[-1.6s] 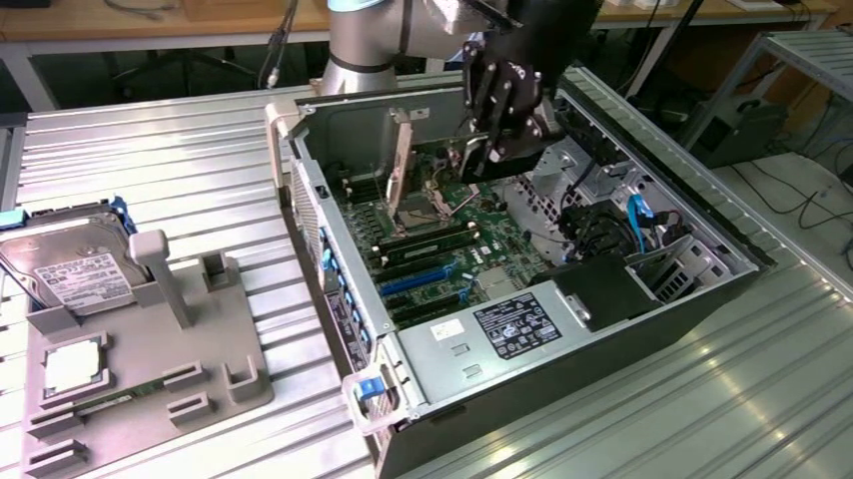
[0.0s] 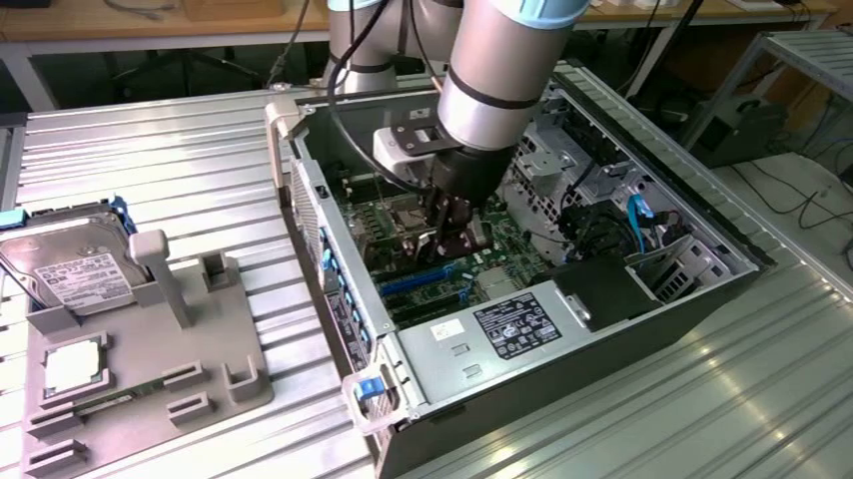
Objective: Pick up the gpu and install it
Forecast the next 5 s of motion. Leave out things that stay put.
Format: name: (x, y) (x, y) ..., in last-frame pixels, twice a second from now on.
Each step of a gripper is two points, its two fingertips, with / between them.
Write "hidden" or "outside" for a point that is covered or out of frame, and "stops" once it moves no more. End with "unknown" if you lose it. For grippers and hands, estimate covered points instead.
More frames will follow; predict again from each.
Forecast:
black graphics card: (446, 253) (442, 255) (438, 257) (434, 259) (433, 261) (431, 264) stops
gripper: (432, 245)/(438, 257) (431, 249)/(437, 261) (428, 253)/(434, 265) (426, 256)/(432, 268) (425, 257)/(431, 270) stops

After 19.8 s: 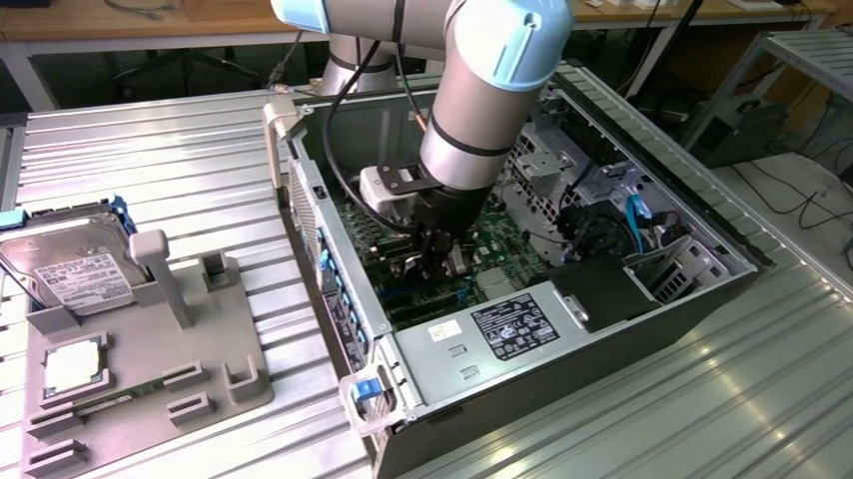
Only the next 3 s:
gripper: (414, 270)/(419, 282) (414, 270)/(419, 282) (414, 267)/(420, 281) (414, 262)/(422, 279) (415, 254)/(424, 272) (417, 246)/(426, 264) (419, 237)/(428, 255)

